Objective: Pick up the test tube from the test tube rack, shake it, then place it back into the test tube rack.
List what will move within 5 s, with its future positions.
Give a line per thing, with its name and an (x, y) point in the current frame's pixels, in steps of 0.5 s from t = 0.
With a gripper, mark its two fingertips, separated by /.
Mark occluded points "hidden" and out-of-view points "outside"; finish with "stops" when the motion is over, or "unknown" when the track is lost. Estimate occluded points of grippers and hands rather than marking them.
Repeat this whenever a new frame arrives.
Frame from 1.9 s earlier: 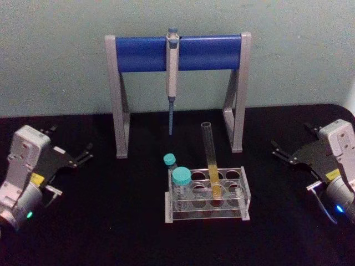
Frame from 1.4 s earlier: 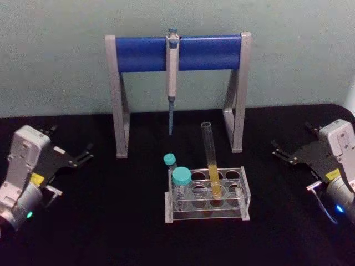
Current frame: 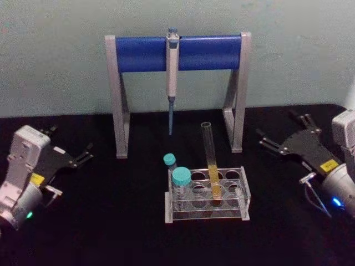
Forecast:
glass test tube with yellow liquid: (211, 162) (211, 162) (211, 162) (211, 162) (211, 162) (211, 162) (211, 162) (211, 162) (212, 161) (213, 160) (217, 150)
robot's right gripper: (258, 130)/(289, 111) (227, 138)/(254, 116) (210, 149)/(234, 125) (202, 152)/(225, 129) (201, 151)/(224, 130) (200, 153)/(223, 132) (200, 153)/(223, 132) (203, 149)/(219, 134) (210, 145)/(215, 140) (210, 145)/(215, 140) (210, 142)/(215, 137)

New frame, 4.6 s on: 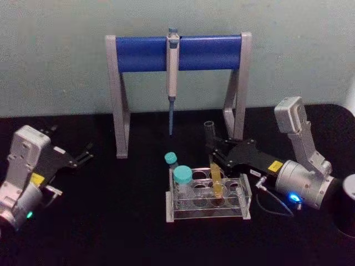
glass test tube with yellow liquid: (214, 160) (218, 148) (222, 136) (232, 122) (225, 122) (224, 135) (252, 140) (251, 121) (229, 126) (250, 137) (249, 117)
robot's right gripper: (210, 145)/(215, 140) (211, 141)/(216, 136) (219, 122)/(225, 116) (234, 105)/(240, 100) (226, 108)/(232, 102) (220, 125)/(225, 118) (257, 125)/(263, 119) (248, 103)/(255, 98) (231, 112)/(236, 106) (249, 124)/(254, 118) (247, 103)/(254, 98)

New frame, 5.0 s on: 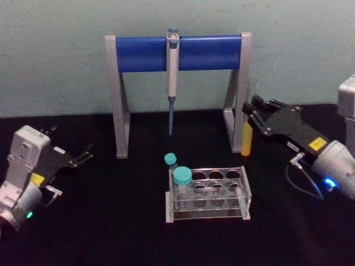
glass test tube with yellow liquid: (249, 117) (229, 124) (236, 133) (247, 131) (236, 129) (225, 127) (221, 134) (219, 139) (218, 147) (217, 152) (215, 156)
robot's right gripper: (247, 103)/(254, 98) (226, 105)/(233, 100) (238, 124)/(243, 117) (254, 106)/(261, 101) (231, 102)/(237, 97) (225, 113)/(230, 107) (221, 120)/(226, 114) (219, 125)/(224, 120) (217, 132)/(222, 126) (215, 138)/(221, 132) (213, 142)/(218, 136)

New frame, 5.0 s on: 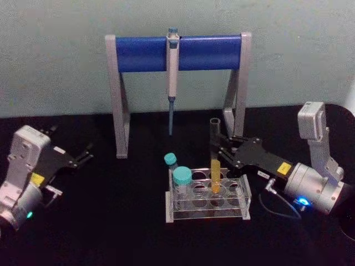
glass test tube with yellow liquid: (215, 156) (214, 162) stops
robot's right gripper: (213, 142)/(218, 136) (211, 148)/(216, 143) (210, 149)/(215, 144) (211, 149)/(215, 144) (206, 153)/(217, 141) (202, 156)/(222, 135) (224, 125)/(251, 104) (257, 133)/(291, 121) (259, 148)/(291, 138) stops

